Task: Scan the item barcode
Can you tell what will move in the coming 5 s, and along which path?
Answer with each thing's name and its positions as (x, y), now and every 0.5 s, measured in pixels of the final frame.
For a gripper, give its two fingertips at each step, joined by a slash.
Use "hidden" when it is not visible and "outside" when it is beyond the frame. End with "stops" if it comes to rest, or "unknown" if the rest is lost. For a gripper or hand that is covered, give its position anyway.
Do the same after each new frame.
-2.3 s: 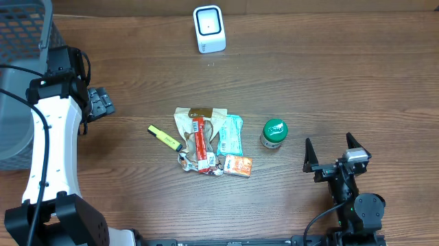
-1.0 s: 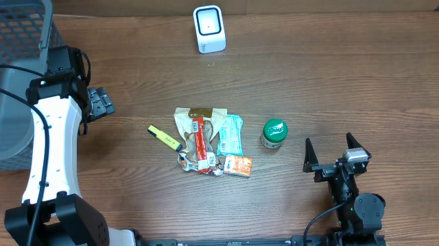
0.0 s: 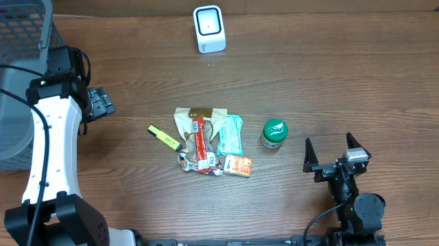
robot's right gripper: (308, 140)/(346, 134) (308, 140)/(346, 134) (326, 142)/(368, 137) (321, 109)/(363, 105) (309, 112)/(347, 112) (311, 114)/(348, 116) (305, 112)/(339, 118) (278, 111)/(316, 113) (268, 117)/(303, 119) (264, 127)/(296, 130) (265, 130)/(295, 133)

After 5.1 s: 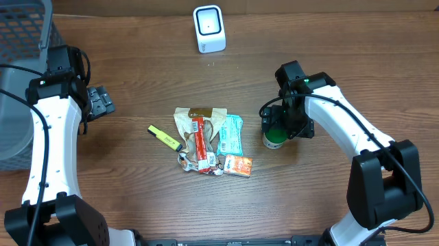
robot's right gripper: (265, 131)/(295, 134) (258, 129)/(287, 134) (257, 131)/(287, 135) (256, 130)/(286, 135) (257, 132)/(289, 138) (257, 134)/(289, 139) (258, 135)/(289, 140) (257, 135)/(289, 140) (260, 132)/(290, 136) (260, 129)/(288, 131) (265, 127)/(285, 134)

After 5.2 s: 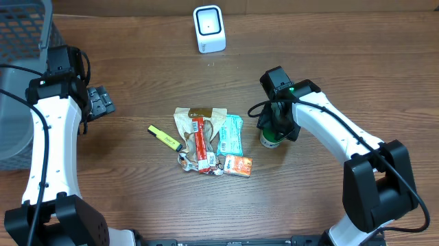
robot's right gripper: (265, 127)/(285, 134) (265, 128)/(297, 130) (267, 129)/(290, 138) (268, 131)/(289, 133) (264, 136)/(296, 130) (266, 129)/(293, 132) (268, 129)/(292, 131) (263, 128)/(295, 127) (262, 126)/(294, 126) (263, 128)/(293, 128) (266, 127)/(294, 128)

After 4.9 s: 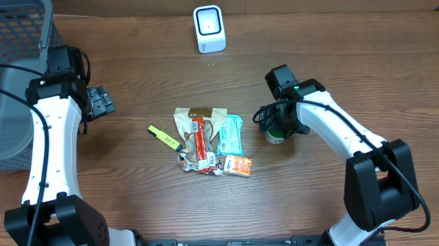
small jar with green lid: (276, 129) (276, 129) (277, 130) (277, 130) (277, 130) (278, 131) (279, 131) (277, 134) (271, 140) (266, 147) (262, 153)
robot's right gripper: (266, 127)/(294, 128) (266, 127)/(293, 128) (265, 130)/(291, 131) (267, 130)/(290, 131) (266, 131)/(292, 132) (268, 134)/(291, 135) (267, 135)/(292, 136) (268, 133)/(291, 134) (271, 132)/(291, 135) (254, 146)/(272, 157) (250, 151)/(268, 164)

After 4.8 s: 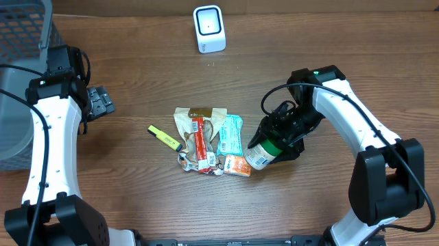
small jar with green lid: (263, 153) (260, 154) (257, 147) (259, 127) (260, 69) (239, 18) (223, 3) (220, 6) (218, 9) (215, 7) (217, 5)
robot's right gripper: (251, 149)/(269, 161) (247, 149)/(264, 164) (245, 146)/(261, 162) (248, 115)/(264, 123) (255, 74)/(274, 79) (229, 12)/(250, 9) (213, 10)/(233, 6) (211, 4)/(229, 3) (210, 11)/(227, 12) (205, 9)/(221, 9) (205, 7)/(221, 6)

